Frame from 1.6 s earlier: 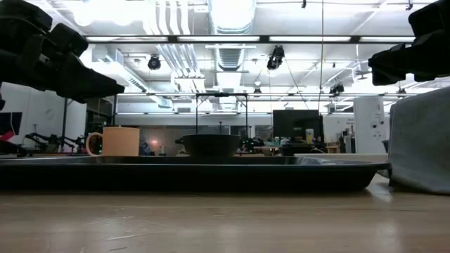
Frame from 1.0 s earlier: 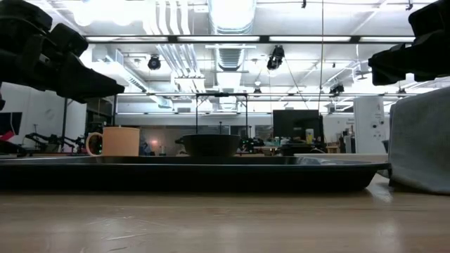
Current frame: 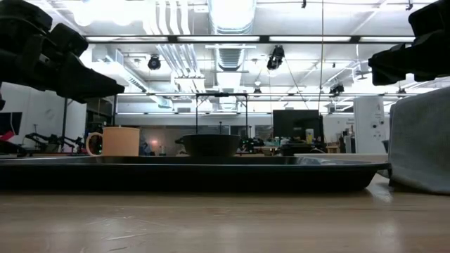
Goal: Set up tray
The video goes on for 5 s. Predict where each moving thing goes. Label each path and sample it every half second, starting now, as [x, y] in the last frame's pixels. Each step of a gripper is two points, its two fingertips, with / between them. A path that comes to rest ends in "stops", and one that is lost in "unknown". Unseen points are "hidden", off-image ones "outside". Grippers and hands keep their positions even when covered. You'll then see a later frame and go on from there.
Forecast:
peach mug: [118, 143] [118, 143] [118, 143] [118, 143] [118, 143] [118, 143] [118, 143] [118, 143] [118, 140] [118, 138] [119, 133]
robot's left gripper: [119, 93]/[115, 89] [119, 93]/[115, 89] [128, 52]/[124, 47] [135, 53]/[137, 49] [136, 72]/[141, 71] [120, 100]/[125, 99] [122, 111]/[127, 111] [120, 127]/[125, 127] [122, 133]/[127, 134] [124, 134]/[124, 134] [131, 123]/[131, 123]

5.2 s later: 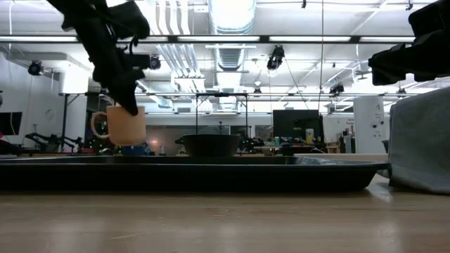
peach mug: [123, 126] [121, 124] [110, 136] [108, 140] [108, 141] [113, 140] stops
robot's left gripper: [135, 113]/[135, 113] [131, 108]/[131, 108] [120, 119]/[120, 119] [119, 122]/[119, 122] [120, 125]/[120, 125] [125, 123]/[125, 122] [124, 123]/[124, 123] [120, 127]/[121, 126] [128, 119]/[129, 118] [134, 112]/[135, 110] [147, 94]/[148, 90]

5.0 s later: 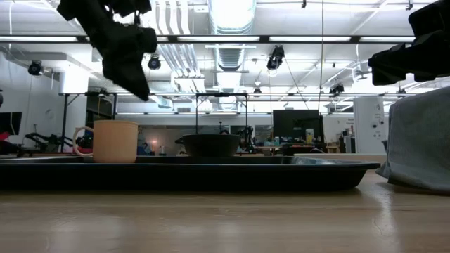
robot's left gripper: [146, 96]/[147, 92] [152, 69]/[151, 62] [140, 64]/[135, 57] [115, 39]/[106, 29] [83, 4]/outside [83, 2]/outside [84, 28]/[69, 20] [91, 51]/[78, 45] [91, 55]/[79, 49] stops

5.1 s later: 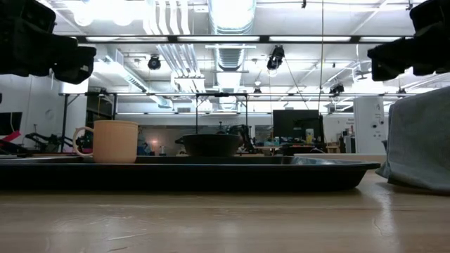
robot's right gripper: [374, 52]/[368, 54] [373, 47]/[367, 51] outside outside [329, 24]/[329, 25] [322, 62]/[323, 63] [328, 97]/[330, 96] [331, 134]/[333, 130] [333, 161]/[334, 156] [326, 170]/[328, 165] [329, 168]/[329, 168]

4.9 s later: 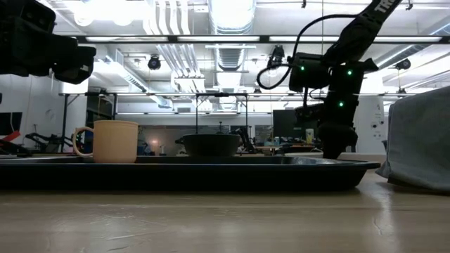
white plate: [343, 158] [338, 148] [320, 131] [292, 129] [256, 130] [212, 129] [169, 136] [143, 130] [104, 152] [92, 156] [88, 159]
dark bowl: [211, 146] [211, 146] [211, 146] [207, 146] [201, 146] stops
robot's left gripper: [91, 55]/[78, 48] [91, 55]/[79, 48] [91, 55]/[79, 48] [91, 55]/[79, 49] [91, 57]/[79, 51] [92, 60]/[79, 54] [92, 64]/[79, 58] [92, 65]/[79, 59] [92, 68]/[79, 63] stops
robot's right gripper: [328, 170]/[328, 170] [329, 154]/[329, 154] [319, 133]/[319, 133] [319, 130]/[319, 130] [307, 132]/[307, 132] [275, 144]/[275, 144] [239, 145]/[239, 144] [227, 139]/[227, 139] [193, 164]/[193, 164] [187, 166]/[187, 166] [180, 161]/[179, 160]

